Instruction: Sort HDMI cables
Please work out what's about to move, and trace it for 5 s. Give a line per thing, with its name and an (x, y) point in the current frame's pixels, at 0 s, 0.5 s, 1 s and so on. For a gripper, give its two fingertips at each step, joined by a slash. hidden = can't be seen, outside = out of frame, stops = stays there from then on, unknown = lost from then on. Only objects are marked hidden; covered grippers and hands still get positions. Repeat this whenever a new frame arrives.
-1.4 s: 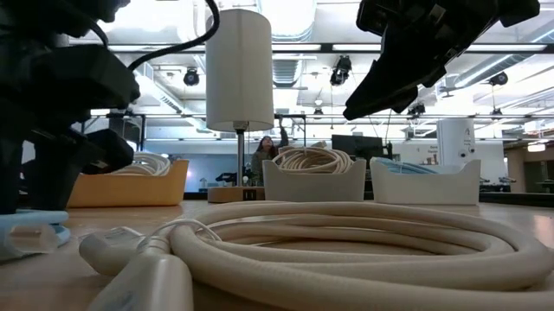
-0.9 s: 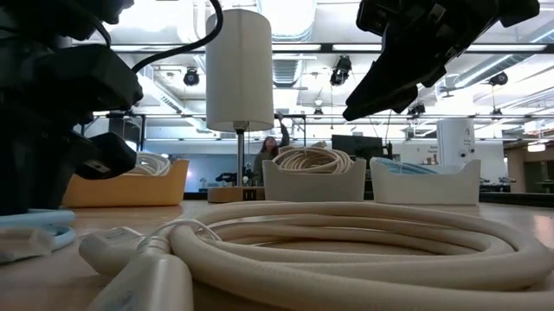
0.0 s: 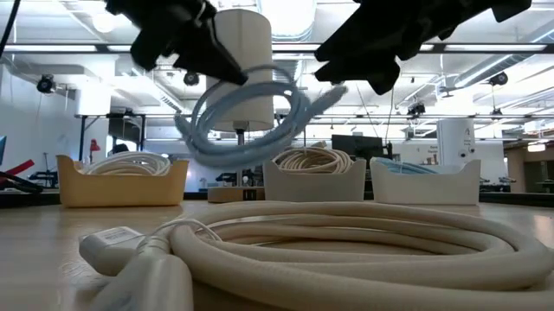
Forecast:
coiled blue cable: (249, 117) (253, 110) (257, 103) (257, 98) (261, 93) (278, 81) (279, 86) (312, 86) (387, 95) (426, 125) (419, 147)
robot's left gripper: (244, 78)/(244, 79) (255, 64)/(255, 65) (257, 59)/(257, 60) (250, 60)/(250, 60) (256, 53)/(256, 53) (263, 41)/(263, 41) (263, 40)/(263, 41) (261, 39)/(264, 43) (244, 40)/(251, 47) (253, 50)/(259, 57) (252, 53)/(259, 60)
robot's right gripper: (317, 60)/(317, 77) (307, 50)/(310, 69) (303, 58)/(308, 76) (312, 71)/(316, 88) (309, 69)/(311, 87) (299, 50)/(300, 69) (300, 63)/(300, 66) (314, 76)/(314, 79) (410, 66)/(412, 67) (438, 117)/(439, 116) (417, 132)/(418, 131)

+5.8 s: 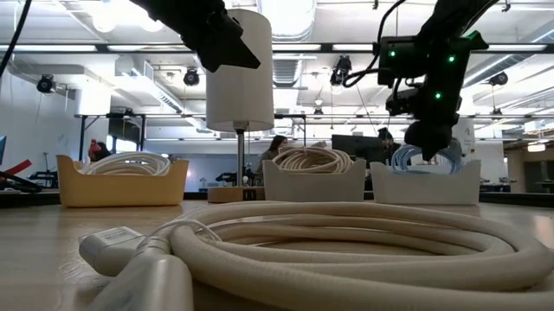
robot's left gripper: (251, 57)/(257, 64) (250, 58)/(256, 65) (252, 62)/(258, 69) (248, 69)/(253, 76) (254, 62)/(257, 65) (247, 60)/(249, 64) (248, 62)/(251, 65) (248, 64)/(252, 67) stops
robot's right gripper: (426, 159)/(427, 155) (415, 159)/(419, 151) (389, 138)/(396, 131) (400, 117)/(404, 118) (461, 112)/(464, 117) outside outside outside outside outside (447, 96)/(448, 98)

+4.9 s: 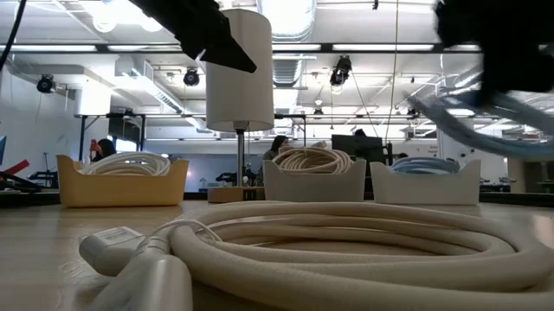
coiled blue cable: (499, 125) (434, 119) (415, 134) (419, 158) (422, 162) stops
coiled beige cable: (327, 257) (327, 257) (327, 257) (327, 257) (327, 257) (327, 257) (327, 257) (327, 257) (323, 262) (320, 263) (357, 257)
robot's left gripper: (250, 65)/(254, 69) (250, 66)/(253, 70) (250, 66)/(253, 70) (250, 66)/(253, 70) (250, 66)/(254, 69) (262, 63)/(259, 57) (290, 85)/(282, 69) (332, 141)/(321, 122) (321, 201)/(312, 196) (325, 189)/(318, 180) (325, 243)/(321, 246)
robot's right gripper: (486, 114)/(487, 116) (405, 103)/(405, 104) (410, 134)/(410, 134) (414, 156)/(416, 156) (413, 127)/(417, 128) (412, 107)/(417, 114) (421, 91)/(423, 101) (430, 93)/(430, 103) (433, 98)/(433, 108) (435, 102)/(435, 110) (436, 103)/(436, 112)

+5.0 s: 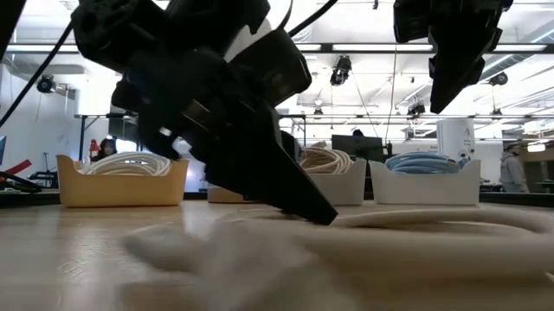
coiled beige cable: (357, 257) (294, 238) (279, 232) (254, 238) (259, 235) (289, 216) (336, 144) (324, 142) (320, 145) (321, 147) (322, 149)
robot's left gripper: (325, 243)/(321, 246) (317, 244)/(317, 244) (313, 222)/(312, 223) (308, 204)/(304, 205) (297, 233)/(293, 236) (307, 202)/(307, 203) (334, 114)/(334, 115) (311, 121)/(311, 121) (304, 121)/(305, 122) (304, 129)/(304, 129) (310, 131)/(311, 132)
robot's right gripper: (436, 103)/(436, 112) (427, 106)/(428, 113) (432, 114)/(432, 119) (435, 122)/(435, 127) (399, 120)/(402, 125) (421, 148)/(422, 151) stops

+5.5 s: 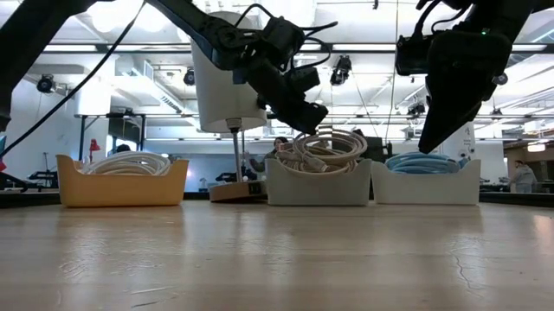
table lamp with white shade: (231, 106) (235, 107) (240, 107) stops
robot's left gripper: (306, 131)/(311, 134) (307, 125)/(315, 129) (336, 99)/(343, 101) (311, 50)/(311, 49) (220, 22)/(220, 22) (176, 40)/(176, 40) (171, 56)/(171, 56) (164, 73)/(164, 73) (165, 75)/(165, 75) stops
robot's right gripper: (423, 149)/(423, 152) (423, 149)/(423, 152) (420, 147)/(419, 149) (414, 97)/(410, 101) (421, 63)/(415, 70) (442, 53)/(434, 61) (463, 58)/(454, 66) (464, 75)/(455, 82) (464, 85)/(455, 92) (458, 77)/(449, 83) (456, 75)/(446, 78)

